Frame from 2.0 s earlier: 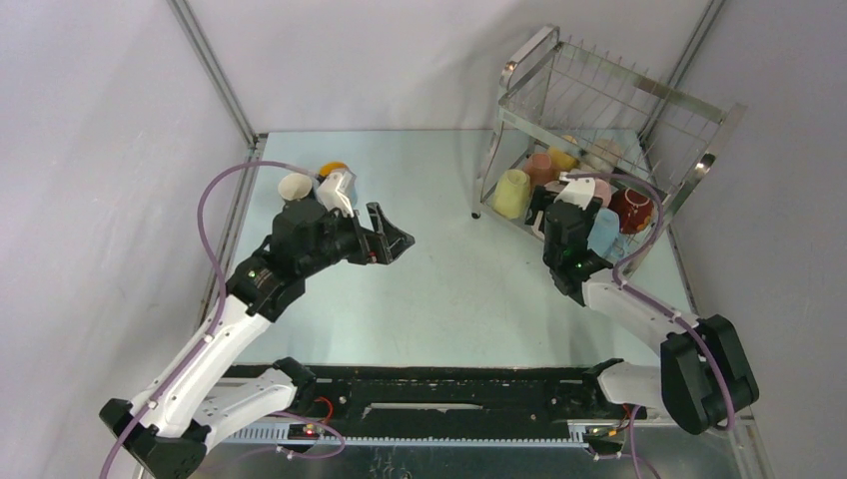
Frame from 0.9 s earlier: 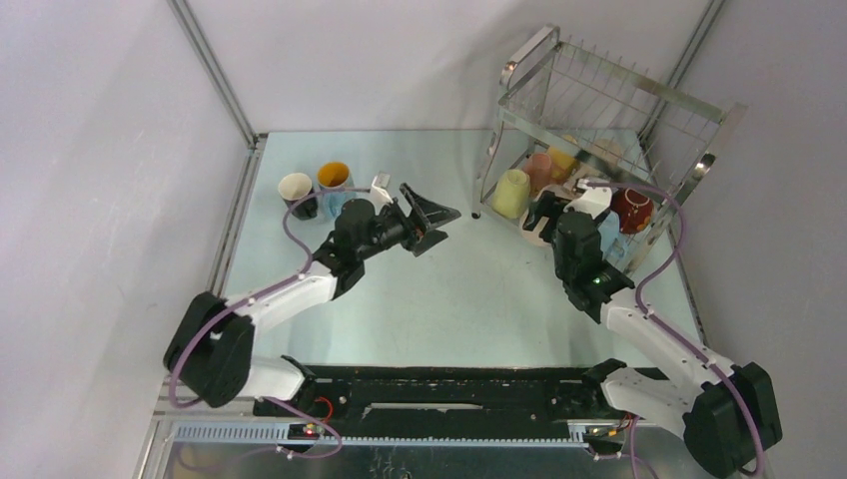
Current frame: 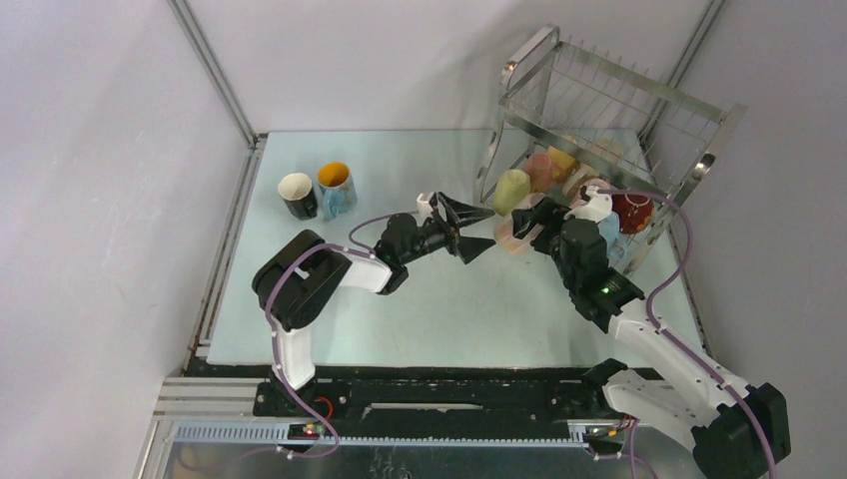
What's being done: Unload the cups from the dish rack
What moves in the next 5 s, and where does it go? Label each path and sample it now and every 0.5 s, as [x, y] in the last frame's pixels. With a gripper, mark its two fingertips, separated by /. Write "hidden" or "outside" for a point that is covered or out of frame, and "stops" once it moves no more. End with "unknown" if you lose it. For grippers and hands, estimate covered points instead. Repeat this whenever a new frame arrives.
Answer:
pale pink mug: [520, 224] [512, 225] [508, 208] [505, 203] [504, 197] [500, 192] [494, 191] [480, 189] [451, 180] [409, 192] [379, 189]
robot's left gripper: [494, 239]/[493, 212] [498, 226]/[492, 206] [493, 201]/[493, 200] [491, 195]/[491, 195] [490, 189]/[490, 189] [485, 185]/[485, 185] [478, 179]/[478, 179] [461, 182]/[461, 182] [438, 169]/[438, 169] [404, 191]/[404, 191] [384, 179]/[384, 179]
robot's right gripper: [518, 212]/[548, 223] [513, 212]/[538, 226] [514, 195]/[529, 213] [513, 193]/[525, 211] [512, 186]/[522, 203] [502, 184]/[513, 199] [499, 184]/[507, 199] [492, 190]/[499, 203] [490, 194]/[499, 208] [483, 216]/[504, 226] [486, 228]/[513, 233]

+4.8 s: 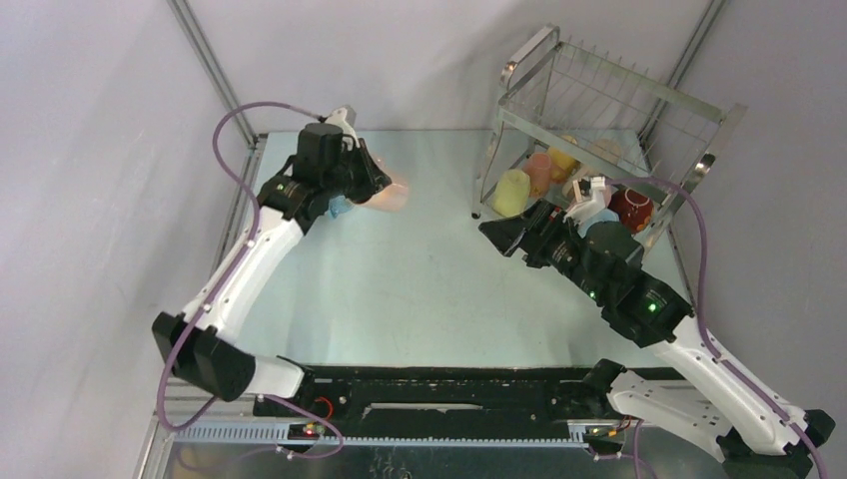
robot's left gripper: [388, 180]/[388, 180] [385, 175]/[385, 175] [391, 171]/[391, 171] [392, 184]/[392, 184] [381, 179]/[400, 180] [374, 164]/[408, 166] [374, 155]/[411, 156] [377, 184]/[414, 189] [374, 220]/[408, 228] [372, 225]/[405, 234] [371, 229]/[404, 239]
robot's right gripper: [483, 225]/[509, 232] [494, 234]/[522, 237] [496, 243]/[525, 244] [497, 245]/[527, 246] [494, 247]/[524, 247] [492, 248]/[522, 248] [492, 248]/[522, 247] [491, 247]/[522, 246] [488, 241]/[526, 244] [503, 219]/[539, 226] [503, 193]/[537, 199]

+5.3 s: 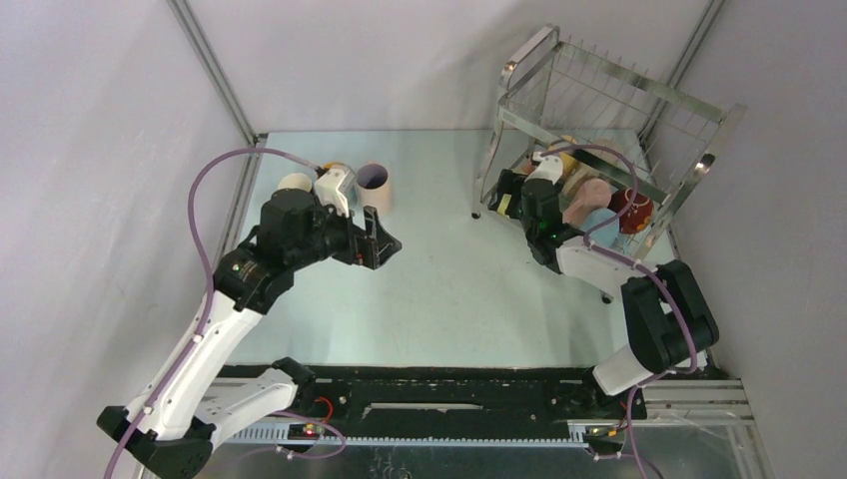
pale yellow mug: [512, 193] [512, 193] [513, 193] [514, 193] [515, 196] [516, 200] [516, 204] [501, 212] [480, 219] [471, 218] [458, 209]
robot's left gripper: [367, 233]/[400, 243] [360, 244]/[393, 254] [359, 245]/[393, 255] [360, 242]/[393, 251] [364, 239]/[396, 245] [380, 245]/[407, 243] [395, 251]/[416, 243] [417, 241]/[430, 226] [432, 223]/[433, 205] [433, 222]/[430, 202] [435, 215]/[427, 197]
robot's right gripper: [498, 189]/[532, 195] [497, 185]/[530, 190] [502, 183]/[528, 186] [504, 187]/[533, 190] [510, 183]/[540, 187] [510, 192]/[541, 195] [513, 192]/[544, 197] [499, 200]/[527, 207] [478, 209]/[501, 218] [471, 205]/[489, 216] [461, 196]/[476, 207]

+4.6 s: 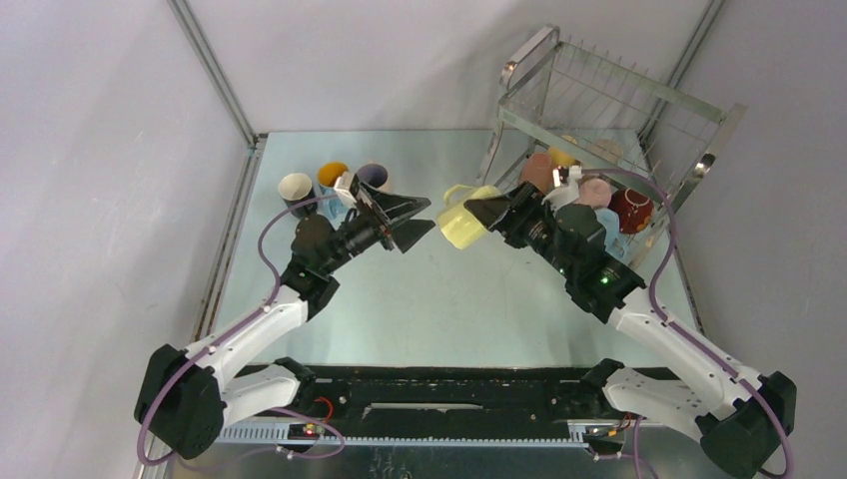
pale yellow mug: [468, 217] [454, 206] [444, 205] [443, 206] [443, 208] [426, 191] [405, 189] [409, 178] [411, 182] [410, 189] [410, 189]
robot's left gripper: [434, 221]/[429, 201] [434, 212]/[426, 197] [432, 204]/[425, 196] [430, 200]/[430, 200] [431, 201]/[431, 201] [417, 179]/[417, 179] [414, 189]/[414, 189] [418, 182]/[418, 182] [425, 186]/[425, 186] [423, 197]/[423, 197] [420, 194]/[427, 196]
robot's right gripper: [469, 204]/[487, 215] [458, 193]/[471, 204] [447, 192]/[457, 203] [443, 192]/[453, 203] [448, 200]/[464, 211] [469, 207]/[486, 215] [496, 229]/[519, 233] [513, 243]/[538, 246] [521, 254]/[547, 257] [518, 258]/[545, 262] [516, 261]/[544, 264]

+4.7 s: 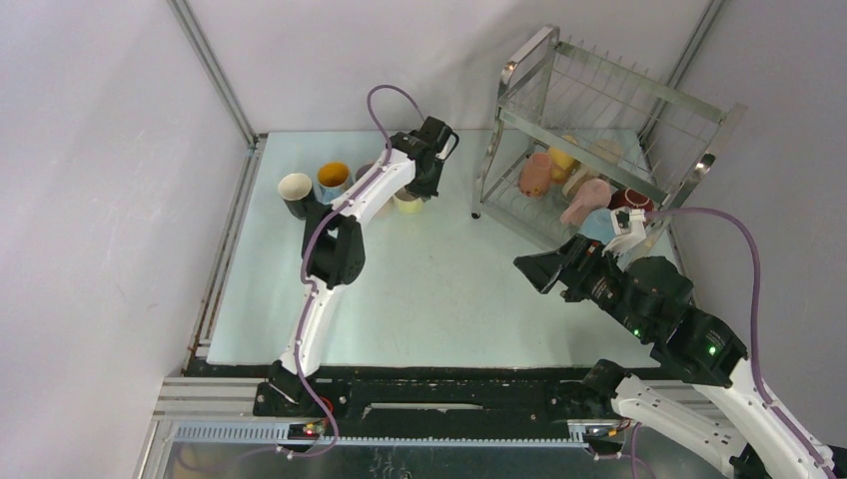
robot's left gripper: [423, 199]/[423, 199] [418, 190]/[428, 192] [415, 166]/[436, 170] [400, 148]/[434, 150] [373, 163]/[410, 168] [366, 175]/[402, 183] stops
robot's right gripper: [516, 259]/[544, 262] [517, 260]/[545, 264] [520, 259]/[550, 264] [530, 256]/[565, 266] [548, 246]/[584, 263] [577, 234]/[610, 257] [580, 224]/[613, 245] [583, 226]/[616, 245] [583, 226]/[617, 242] [590, 226]/[614, 237] [579, 226]/[609, 237]

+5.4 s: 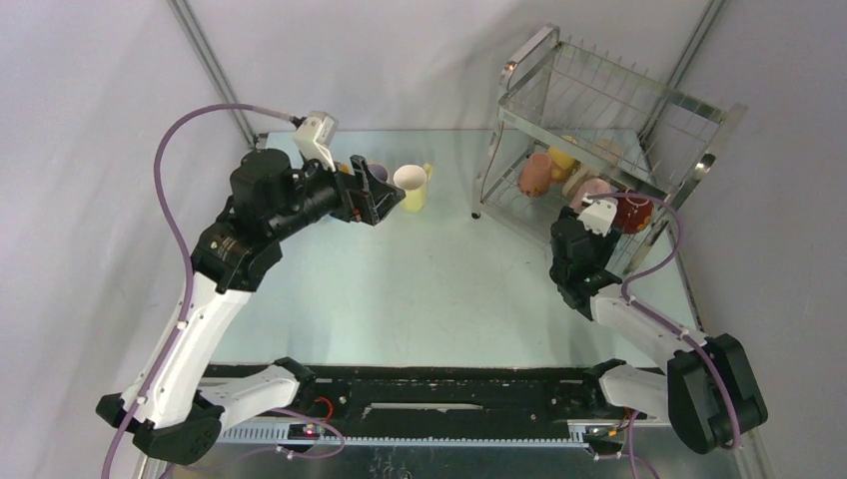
light blue mug: hidden hidden [569, 237] [559, 236] [542, 237] [520, 241] [505, 242] [498, 239] [494, 237] [487, 237] [484, 236]
robot's left gripper: [369, 183]/[403, 191] [384, 201]/[414, 205] [398, 215]/[424, 213] [406, 222]/[428, 217] [425, 235]/[439, 221] [445, 237]/[452, 217] [457, 239]/[458, 222] [464, 239]/[461, 224] [466, 239]/[462, 225] [468, 237]/[464, 227] [470, 232]/[469, 230]
robot's right gripper: [574, 226]/[605, 238] [568, 228]/[598, 241] [557, 233]/[588, 244] [542, 234]/[573, 243] [524, 236]/[554, 243] [509, 237]/[536, 245] [498, 235]/[520, 244] [493, 232]/[512, 242] [490, 228]/[506, 240] [482, 227]/[495, 239] [478, 226]/[489, 240]

